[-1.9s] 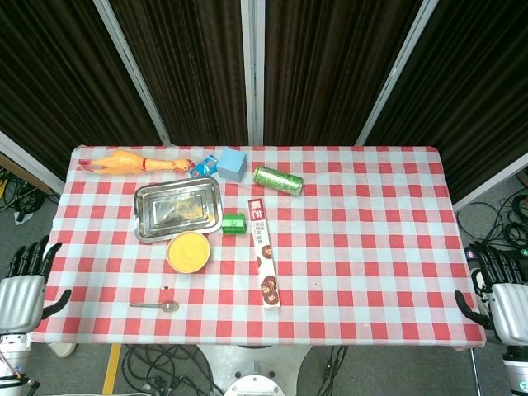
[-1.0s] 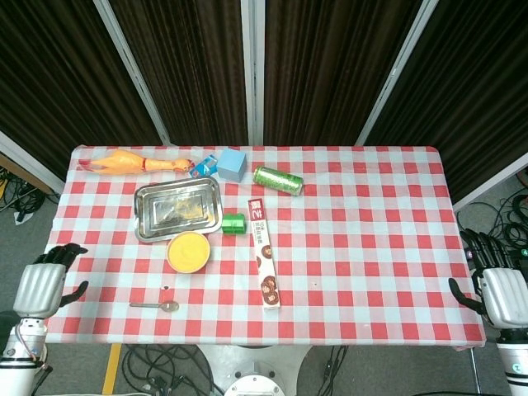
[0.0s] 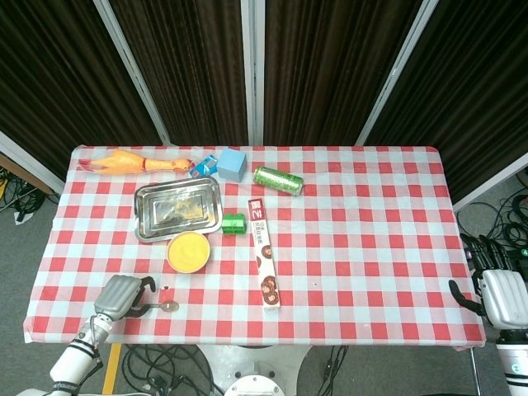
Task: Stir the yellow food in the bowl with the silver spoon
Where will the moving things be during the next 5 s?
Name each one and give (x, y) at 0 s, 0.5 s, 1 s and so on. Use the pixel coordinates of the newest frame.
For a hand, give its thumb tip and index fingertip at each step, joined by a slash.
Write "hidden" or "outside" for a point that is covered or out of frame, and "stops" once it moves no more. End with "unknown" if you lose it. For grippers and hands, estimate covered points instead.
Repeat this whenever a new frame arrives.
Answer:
silver spoon: (157, 306) (157, 306) (157, 306) (157, 306) (155, 306) (161, 270) (167, 249) stops
left robot hand: (148, 306)/(153, 290) (151, 309)/(153, 298) (151, 308)/(153, 299) (148, 309)/(150, 301) (148, 306)/(149, 299) (151, 270)/(153, 263) (155, 249)/(158, 241) (159, 252)/(167, 236) (160, 252)/(167, 237) (161, 253)/(165, 243) (159, 252)/(163, 244)
right robot hand: (451, 281)/(461, 234) (452, 282)/(462, 235) (453, 282)/(464, 235) (453, 283)/(464, 236) (455, 284)/(465, 237) (460, 282)/(472, 235) (463, 281)/(477, 233) (466, 279)/(480, 231) (470, 276)/(485, 228) stops

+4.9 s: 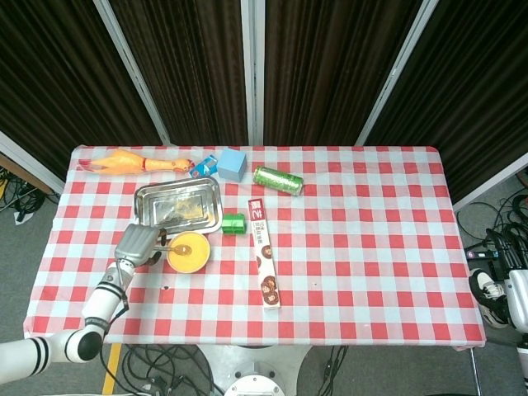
left robot hand: (159, 252)/(163, 244) (158, 252)/(163, 245) (157, 246)/(161, 240) (160, 241)/(165, 235) (169, 241)/(175, 234) (173, 245)/(180, 237) (167, 244)/(174, 238) (163, 239)/(169, 232) (169, 242)/(176, 235) (167, 244)/(173, 237) (163, 243)/(169, 236)

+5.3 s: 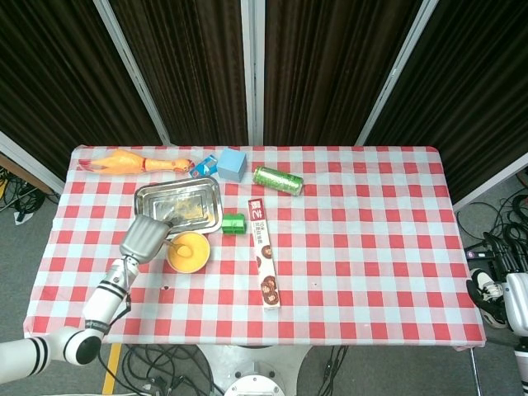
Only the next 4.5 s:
silver spoon: (171, 244) (173, 243) (176, 244) (178, 245) (178, 244) (177, 238) (175, 220) (174, 211) stops
left robot hand: (161, 243)/(167, 235) (167, 242)/(175, 235) (172, 242)/(180, 235) (175, 243)/(183, 236) (174, 242)/(182, 234) (172, 237)/(180, 230) (165, 221)/(170, 213) (155, 208)/(158, 195) (146, 202)/(149, 181) (99, 242)/(97, 205)

